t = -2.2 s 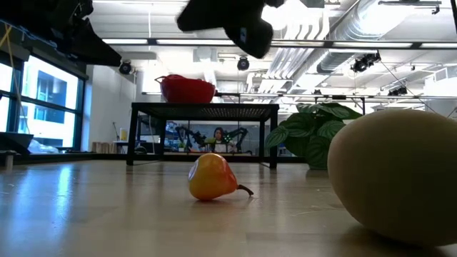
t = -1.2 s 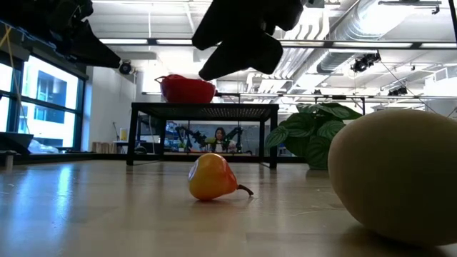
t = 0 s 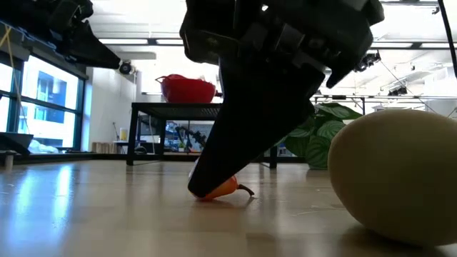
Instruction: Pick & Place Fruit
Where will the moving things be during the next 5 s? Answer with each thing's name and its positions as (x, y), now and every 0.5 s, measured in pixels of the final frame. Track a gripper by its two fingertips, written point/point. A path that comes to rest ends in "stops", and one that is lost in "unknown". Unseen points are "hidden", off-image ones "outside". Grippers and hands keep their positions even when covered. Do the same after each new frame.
yellow-red pear: (214, 177) (208, 150) (202, 124) (196, 97) (192, 34) (193, 33) (191, 21) (184, 8) (185, 7) (185, 4) (185, 1)
robot's left gripper: (119, 66)/(120, 61) (120, 66)/(120, 61) (120, 66)/(120, 61) (119, 67)/(119, 62) (118, 68)/(119, 64) (131, 36)/(131, 27) (142, 27)/(142, 9) (160, 36)/(162, 14) outside (171, 7)/outside (176, 26)/(177, 2)
robot's right gripper: (194, 193)/(201, 193) (198, 194)/(202, 194) (199, 195)/(203, 195) (178, 98)/(185, 111) (181, 32)/(187, 40) (185, 34)/(190, 39) (182, 20)/(185, 22) (175, 4)/(177, 6) (180, 14)/(181, 15) outside outside

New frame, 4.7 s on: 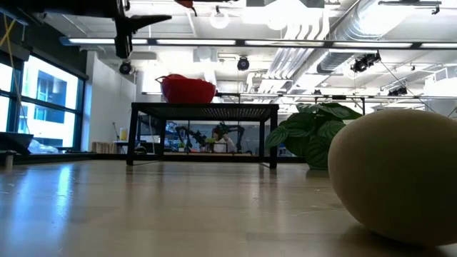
yellow-red pear: (184, 1) (185, 1) (187, 1) (188, 1) (191, 6) (197, 17) (202, 28) (201, 59) (205, 77) (206, 82) hidden
robot's left gripper: (172, 14)/outside (182, 26)/outside (184, 11)/outside (185, 11)/outside (178, 17)/outside (175, 33)/(174, 9) (174, 43)/(175, 23) (171, 41)/(172, 25) (169, 44)/(170, 28) stops
robot's right gripper: outside outside outside outside (182, 11)/(185, 7) (190, 28)/(194, 29) (194, 27)/(197, 29) (194, 57)/(198, 60) (199, 73)/(203, 76) (201, 75)/(205, 78) (200, 75)/(206, 80)

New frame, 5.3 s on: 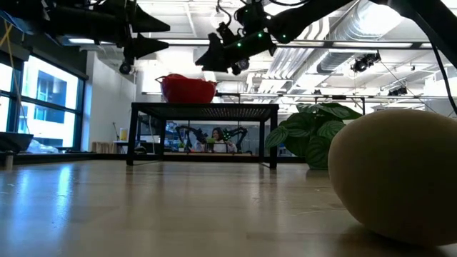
robot's left gripper: (169, 44)/(170, 29) (169, 50)/(170, 34) (168, 53)/(169, 38) (155, 57)/(155, 42) (147, 29)/(144, 20) outside outside outside outside outside outside
robot's right gripper: (196, 63)/(202, 67) (220, 41)/(222, 45) (262, 41)/(262, 43) (244, 25)/(244, 25) (240, 27)/(240, 27) (227, 65)/(227, 65) (216, 55)/(216, 55) (212, 48)/(212, 48) (213, 52)/(213, 52) stops

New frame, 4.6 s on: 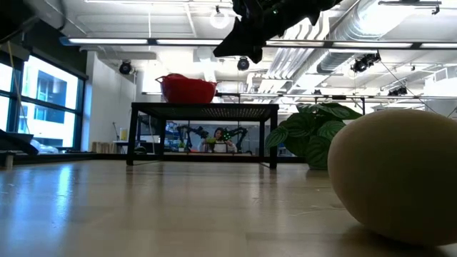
robot's left gripper: outside outside outside outside outside outside outside outside outside outside (118, 139)/(135, 124)
robot's right gripper: (213, 53)/(213, 53) (214, 54)/(214, 54) (215, 56)/(215, 56) (218, 61)/(218, 61) (218, 60)/(218, 60) (218, 60)/(218, 60) (218, 60)/(218, 60) (218, 60)/(218, 60) (219, 63)/(219, 63) (252, 43)/(252, 43) (282, 7)/(282, 7)

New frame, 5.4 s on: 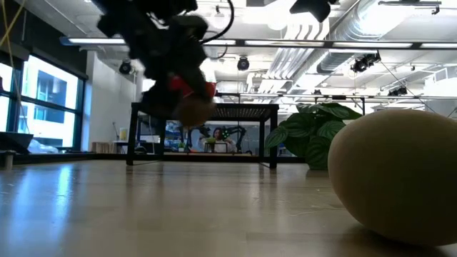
brown kiwi: (194, 111) (235, 61) (244, 29) (208, 51) (188, 69) hidden hidden hidden hidden hidden hidden
robot's left gripper: (193, 122)/(206, 103) (241, 78)/(248, 53) (251, 31)/(256, 11) (204, 58)/(214, 49) (182, 76)/(193, 70) (182, 86)/(193, 81) (186, 86)/(197, 80) (184, 87)/(198, 80) (188, 84)/(201, 77) (196, 68)/(208, 57) (210, 60)/(216, 52)
robot's right gripper: (288, 12)/(288, 12) (292, 17)/(292, 17) (292, 17)/(292, 17) (294, 22)/(294, 22) (293, 25)/(293, 25) stops

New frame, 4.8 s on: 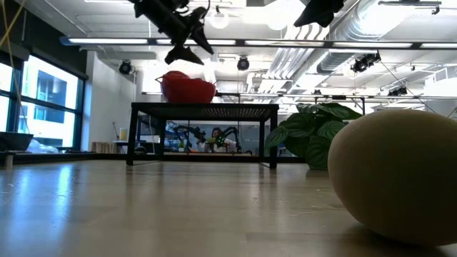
robot's left gripper: (203, 65)/(212, 55) (218, 52)/(220, 49) (228, 7)/(228, 7) outside outside (251, 24)/(251, 24) (249, 32)/(249, 32) (249, 33)/(249, 33) (249, 33)/(249, 33) (261, 25)/(261, 25) (247, 54)/(247, 54)
robot's right gripper: (293, 26)/(293, 26) (297, 22)/(297, 22) (304, 13)/(304, 13) (312, 25)/(312, 25) (322, 23)/(322, 23) (304, 14)/(304, 14) (299, 12)/(299, 12) (288, 11)/(288, 12) stops

